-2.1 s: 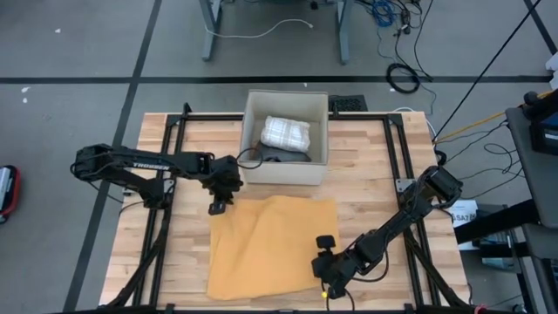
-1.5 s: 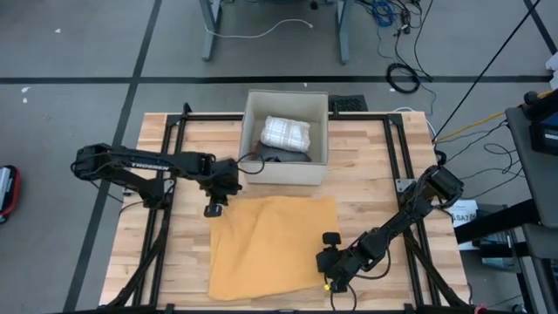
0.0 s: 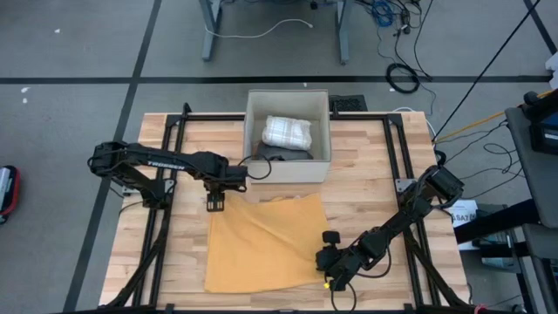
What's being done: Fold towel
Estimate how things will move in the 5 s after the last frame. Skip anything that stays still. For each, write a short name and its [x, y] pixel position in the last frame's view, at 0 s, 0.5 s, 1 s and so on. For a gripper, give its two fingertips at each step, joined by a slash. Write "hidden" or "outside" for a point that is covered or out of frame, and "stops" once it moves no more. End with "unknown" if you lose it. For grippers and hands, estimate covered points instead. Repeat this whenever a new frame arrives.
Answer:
robot's left gripper: [217, 185]/[217, 196] [219, 230]/[218, 241] [215, 267]/[212, 280] [213, 277]/[211, 285] [215, 279]/[215, 281] [213, 287]/[211, 293] [214, 288]/[211, 296] [213, 286]/[212, 291] [212, 295]/[212, 295] [209, 295]/[209, 295] [208, 296]/[208, 296]
robot's right gripper: [319, 267]/[318, 260] [319, 267]/[318, 260] [319, 266]/[318, 260] [319, 267]/[318, 260] [318, 267]/[318, 260] [318, 267]/[317, 260] [318, 267]/[317, 260] [318, 267]/[317, 260] [318, 267]/[317, 260] [312, 237]/[312, 230] [307, 214]/[307, 208]

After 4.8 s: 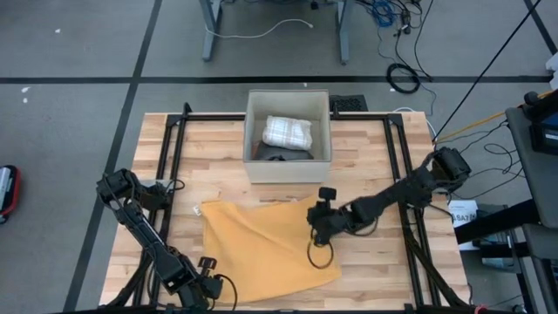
orange towel: [267, 249] [264, 252] [263, 252] [264, 252] [265, 252] [268, 256] [275, 266] [283, 275] [289, 279] [294, 260] [295, 267]
robot's left gripper: [208, 296]/[208, 296] [206, 301]/[206, 301] [203, 301]/[203, 301] [204, 297]/[204, 297] [207, 295]/[207, 295] [208, 294]/[208, 295] [211, 292]/[211, 292] [223, 291]/[223, 292] [217, 275]/[217, 275] [233, 239]/[233, 240] [222, 259]/[222, 260]
robot's right gripper: [307, 217]/[308, 210] [308, 213]/[309, 207] [314, 211]/[315, 206] [321, 243]/[320, 236] [330, 286]/[327, 278] [330, 292]/[327, 278] [331, 282]/[331, 282] [338, 294]/[338, 294] [359, 272]/[359, 272] [358, 239]/[358, 239] [370, 262]/[370, 262]

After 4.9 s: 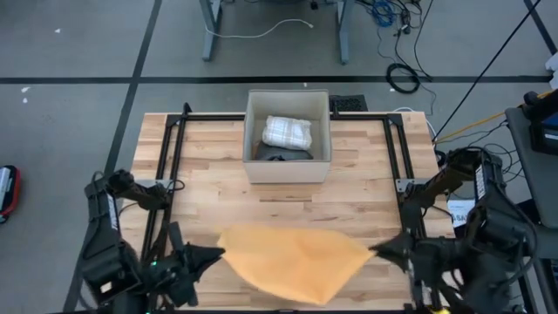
orange towel: [296, 260] [295, 295] [294, 247] [292, 219] stops
robot's left gripper: [226, 250]/[226, 251] [222, 263]/[222, 263] [245, 208]/[245, 209] [240, 193]/[241, 200] [250, 212]/[250, 220] [259, 218]/[259, 225] [274, 215]/[273, 223] [276, 222]/[273, 230] stops
robot's right gripper: [368, 248]/[368, 248] [365, 253]/[365, 253] [350, 208]/[350, 206] [354, 203]/[357, 192] [342, 230]/[343, 220] [342, 248]/[343, 238] [339, 249]/[339, 244] [338, 244]/[339, 239] [336, 233]/[336, 228] [331, 231]/[331, 226] [334, 228]/[334, 228]

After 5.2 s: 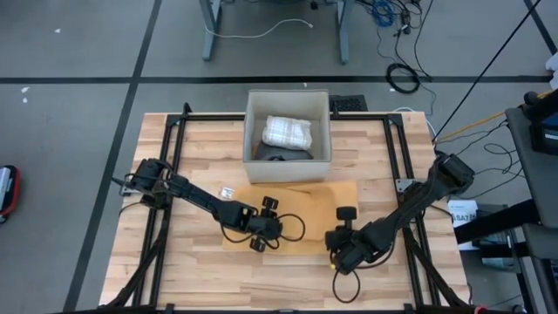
orange towel: [292, 217] [293, 220] [294, 221] [294, 221] [293, 221] [297, 234] [286, 259] [257, 260] [258, 252] [268, 250] [275, 249]
robot's left gripper: [278, 222]/[276, 229] [271, 225]/[268, 232] [266, 233]/[264, 241] [270, 225]/[269, 232] [264, 222]/[263, 222] [261, 216]/[261, 216] [246, 235]/[246, 235] [254, 198]/[254, 198] [257, 204]/[257, 204] [272, 219]/[272, 219] [276, 221]/[276, 221]
robot's right gripper: [334, 233]/[334, 233] [338, 230]/[338, 230] [339, 230]/[339, 230] [338, 233]/[338, 233] [339, 233]/[339, 233] [339, 241]/[339, 241] [373, 260]/[373, 260] [359, 211]/[359, 211] [331, 228]/[330, 219] [309, 242]/[306, 231] [298, 228]/[298, 218]

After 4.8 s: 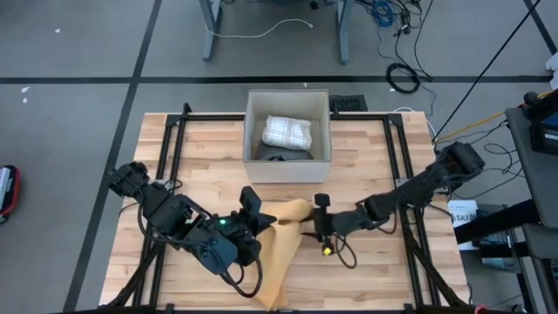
robot's right gripper: [301, 233]/[300, 223] [297, 235]/[296, 225] [296, 249]/[294, 240] [289, 248]/[288, 239] [287, 241]/[286, 237] [287, 239]/[287, 236] [283, 248]/[282, 244] [291, 263]/[289, 257] [292, 268]/[288, 262] [285, 255]/[283, 249] [284, 256]/[281, 250]

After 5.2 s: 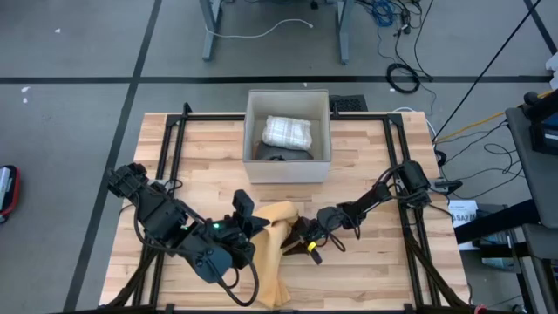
orange towel: [270, 250] [270, 249] [270, 248] [259, 249] [259, 250] [261, 251] [263, 253] [277, 253] [296, 246] [295, 239] [295, 235]
robot's left gripper: [270, 222]/[270, 222] [258, 219]/[258, 219] [251, 215]/[251, 215] [252, 217]/[252, 217] [257, 221]/[257, 221] [258, 221]/[258, 221] [258, 221]/[258, 221] [251, 222]/[251, 222] [243, 229]/[243, 229] [231, 236]/[231, 236] [251, 178]/[251, 178]
robot's right gripper: [283, 254]/[280, 248] [288, 266]/[288, 265] [312, 265]/[312, 265] [323, 249]/[322, 241] [284, 241]/[284, 234] [268, 244]/[268, 237] [270, 257]/[270, 257] [303, 285]/[303, 285] [352, 264]/[352, 264] [360, 253]/[360, 253] [362, 204]/[362, 204]

